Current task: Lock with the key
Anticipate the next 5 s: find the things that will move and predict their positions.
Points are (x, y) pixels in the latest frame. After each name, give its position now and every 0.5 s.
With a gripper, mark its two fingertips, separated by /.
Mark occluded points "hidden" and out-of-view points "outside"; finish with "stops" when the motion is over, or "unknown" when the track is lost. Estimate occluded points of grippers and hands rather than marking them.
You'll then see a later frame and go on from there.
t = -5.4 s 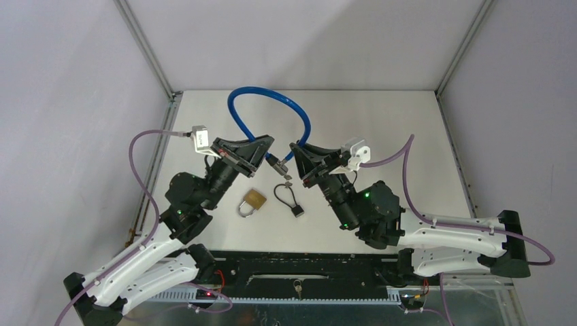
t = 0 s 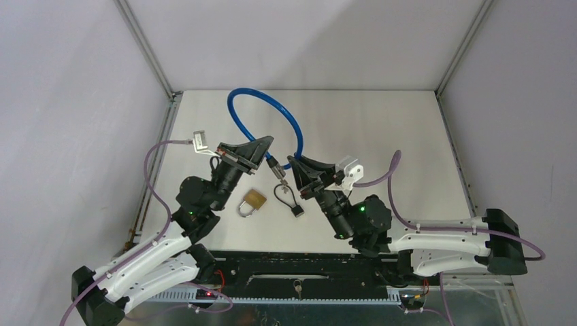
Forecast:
robot's left gripper: (271, 136)/(271, 136) (270, 137)/(270, 137) (269, 137)/(269, 137) (268, 135)/(269, 135) (271, 136)/(273, 136) (284, 146)/(287, 145) (288, 151)/(292, 151) stops
robot's right gripper: (290, 155)/(293, 154) (288, 169)/(291, 168) (287, 172)/(290, 171) (294, 157)/(296, 156) (297, 154)/(300, 152) (302, 151)/(305, 149) (307, 153)/(310, 151) (309, 152)/(311, 151) (310, 155)/(313, 154) (303, 158)/(306, 156) (309, 161)/(313, 159)

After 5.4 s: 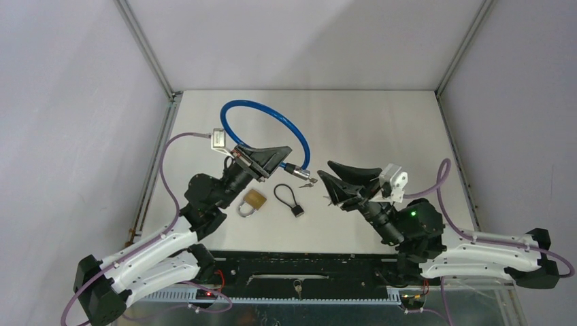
blue cable lock with keys: (267, 138) (271, 138) (275, 139) (278, 140) (282, 140) (286, 141) (290, 141) (294, 142) (298, 142) (302, 143) (305, 144)
robot's left gripper: (289, 147)/(289, 147) (291, 149)/(291, 149) (295, 153)/(295, 154) (297, 154)/(297, 155) (298, 153)/(297, 154) (298, 154)/(298, 156) (304, 163)/(303, 165) (307, 177)/(305, 180) (310, 172)/(309, 174) (319, 158)/(319, 159) (318, 155)/(319, 155)
robot's right gripper: (319, 169)/(327, 162) (319, 186)/(325, 179) (315, 199)/(317, 193) (316, 199)/(318, 194) (314, 195)/(314, 194) (314, 193)/(314, 193) (316, 192)/(316, 192) (316, 196)/(316, 196) (318, 195)/(318, 195) (325, 191)/(327, 185) (330, 187)/(336, 175)

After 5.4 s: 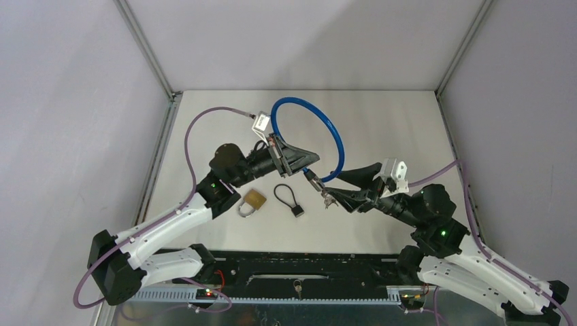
blue cable lock with keys: (308, 144) (306, 139) (304, 135) (301, 130) (299, 125) (296, 121) (294, 116) (292, 111) (293, 112) (295, 116) (296, 121)
robot's left gripper: (317, 155)/(318, 156) (317, 154)/(318, 155) (316, 150)/(317, 150) (314, 145)/(314, 145) (312, 142)/(312, 142) (311, 140)/(312, 140) (312, 138)/(313, 138) (313, 141)/(315, 141) (315, 142)/(316, 142) (314, 145)/(316, 145) (306, 147)/(308, 147)
robot's right gripper: (323, 186)/(329, 172) (324, 174)/(324, 174) (328, 170)/(328, 169) (322, 163)/(322, 163) (320, 154)/(320, 154) (317, 140)/(317, 139) (315, 129)/(315, 129) (315, 132)/(315, 132) (321, 132)/(321, 131) (323, 135)/(324, 135) (329, 138)/(329, 138)

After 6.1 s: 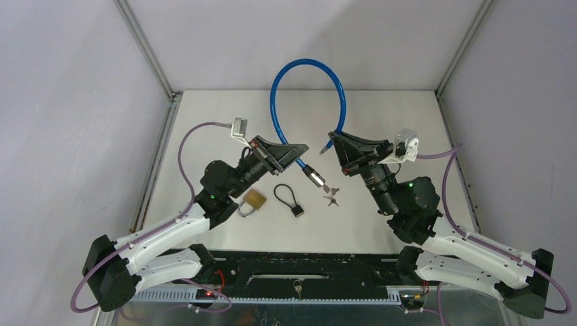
blue cable lock with keys: (307, 114) (306, 119) (301, 124) (298, 125) (301, 126) (299, 128) (300, 135) (302, 143) (300, 146) (298, 147) (295, 144)
robot's left gripper: (307, 146)/(307, 146) (305, 145)/(305, 145) (299, 143)/(299, 143) (296, 142)/(296, 142) (296, 143)/(296, 143) (296, 143)/(296, 143) (296, 147)/(296, 147) (295, 147)/(295, 147) (293, 145)/(293, 145) (292, 144)/(292, 144) (284, 140)/(284, 140)
robot's right gripper: (334, 130)/(334, 130) (335, 138)/(336, 138) (324, 151)/(324, 151) (321, 154)/(321, 154) (323, 154)/(323, 154) (318, 159)/(318, 158) (313, 172)/(313, 171) (312, 179)/(312, 179) (304, 187)/(304, 187) (296, 188)/(296, 188) (300, 175)/(300, 175)

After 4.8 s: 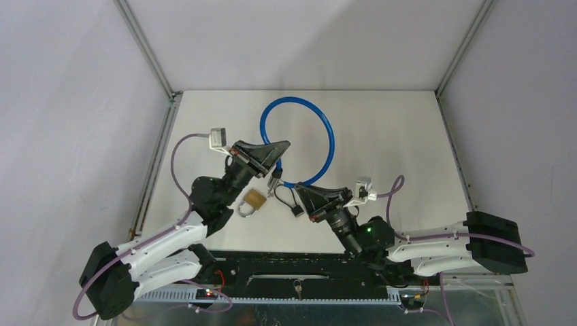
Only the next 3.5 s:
blue cable lock with keys: (295, 146) (295, 142) (296, 138) (301, 141) (306, 143) (311, 146) (309, 145) (273, 123)
robot's left gripper: (289, 142)/(289, 142) (284, 142)/(283, 142) (287, 144)/(285, 146) (294, 155)/(296, 156) (296, 160)/(297, 161) (296, 158)/(296, 158) (297, 155)/(297, 156) (264, 140)/(265, 140)
robot's right gripper: (296, 184)/(296, 184) (308, 166)/(308, 165) (307, 168)/(308, 167) (318, 165)/(318, 165) (323, 162)/(323, 162) (331, 169)/(354, 155) (315, 184)/(335, 169) (366, 162)/(391, 153)

